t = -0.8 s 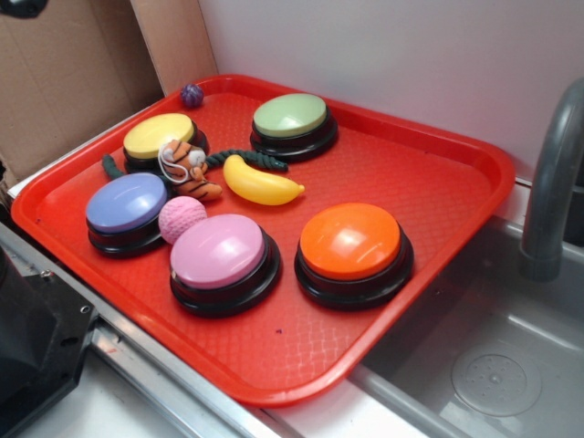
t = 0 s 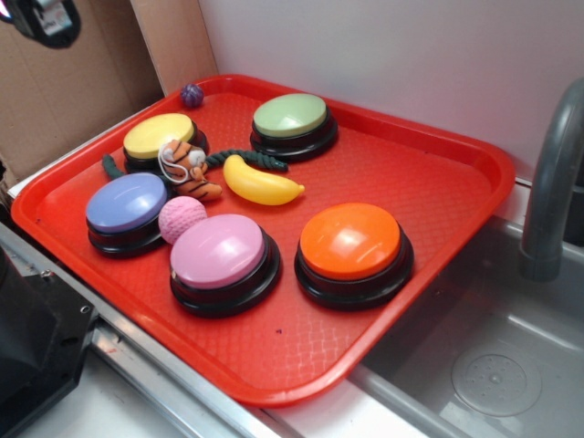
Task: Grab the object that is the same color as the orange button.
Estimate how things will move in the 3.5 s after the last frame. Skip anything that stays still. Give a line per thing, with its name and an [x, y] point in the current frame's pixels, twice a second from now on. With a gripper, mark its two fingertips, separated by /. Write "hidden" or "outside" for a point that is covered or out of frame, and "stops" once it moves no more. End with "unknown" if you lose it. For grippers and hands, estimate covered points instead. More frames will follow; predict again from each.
orange striped plush tiger: [188, 171] [188, 171] [188, 171] hidden hidden hidden [176, 140] [158, 85]
robot's right gripper: [29, 25]/[69, 43] [89, 81]/[131, 100] [136, 126]/[181, 148] [163, 154]/[206, 180] [165, 167]/[207, 193] [173, 179]/[202, 195] [168, 167]/[194, 180] [140, 87]/[165, 93]

